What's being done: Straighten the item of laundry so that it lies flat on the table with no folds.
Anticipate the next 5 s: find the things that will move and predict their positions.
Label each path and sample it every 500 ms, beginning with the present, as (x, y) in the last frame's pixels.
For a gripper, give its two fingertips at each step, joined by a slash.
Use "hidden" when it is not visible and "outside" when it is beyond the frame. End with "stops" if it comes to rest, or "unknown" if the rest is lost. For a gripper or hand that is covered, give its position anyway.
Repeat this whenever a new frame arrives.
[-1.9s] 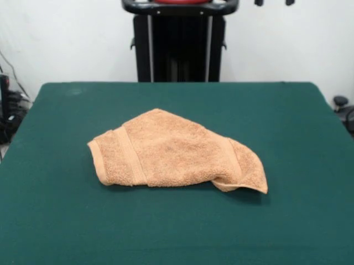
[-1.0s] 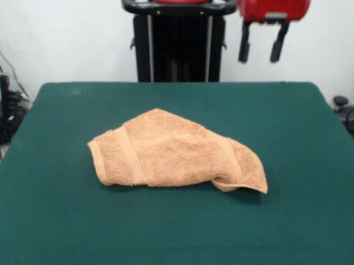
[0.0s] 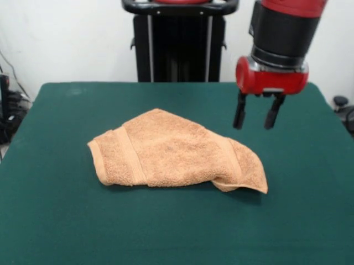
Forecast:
gripper: (266, 128)/(244, 127) (276, 153)/(253, 152) (279, 175)/(255, 175) (277, 191)/(253, 191) (270, 193)/(246, 193) (272, 177)/(247, 176) (286, 156)/(260, 155) (288, 148)/(262, 147) (276, 147)/(251, 146) (269, 149)/(244, 148) (265, 159)/(241, 158)

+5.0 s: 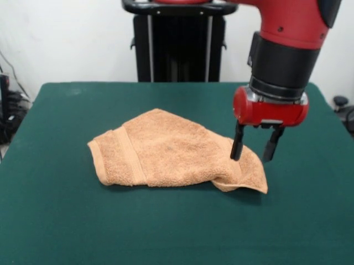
orange towel: (174, 154) (175, 154) (176, 154) (183, 153) (196, 155) (203, 155) (203, 156) (219, 157) (235, 160) (233, 160) (232, 160)
gripper: (265, 159)/(241, 158) (255, 173)/(234, 172) (253, 179)/(233, 179) (264, 176)/(244, 176) (285, 176)/(265, 175) (291, 178)/(271, 177) (292, 178)/(272, 177) (312, 176)/(292, 175) (331, 176)/(311, 174) (324, 174)/(302, 171) (293, 154)/(268, 149)

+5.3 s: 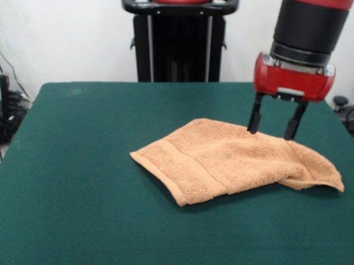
gripper: (286, 139)/(259, 134) (269, 138)/(242, 132) (233, 145)/(208, 138) (220, 149)/(194, 143) (221, 151)/(196, 145) (224, 161)/(200, 155) (229, 178)/(207, 173) (230, 183)/(209, 179) (230, 183)/(209, 179) (235, 184)/(213, 180) (243, 198)/(219, 193)

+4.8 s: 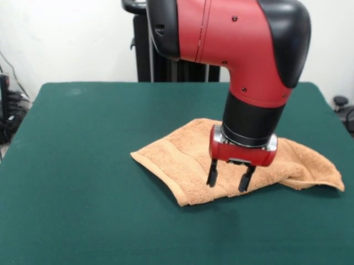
gripper: (239, 190)/(216, 186) (245, 205)/(221, 201) (248, 198)/(222, 194) (251, 162)/(224, 157) (243, 135)/(217, 130) (228, 125)/(204, 120) (215, 135)/(191, 130) (213, 145)/(191, 140) (216, 156)/(195, 152) (217, 170)/(197, 166) (217, 171)/(197, 167)

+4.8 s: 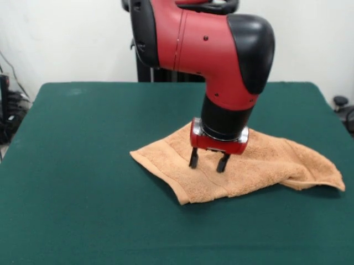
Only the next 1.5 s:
gripper: (217, 171)/(197, 167) (218, 166)/(198, 162) (219, 140)/(199, 136) (210, 124)/(191, 120)

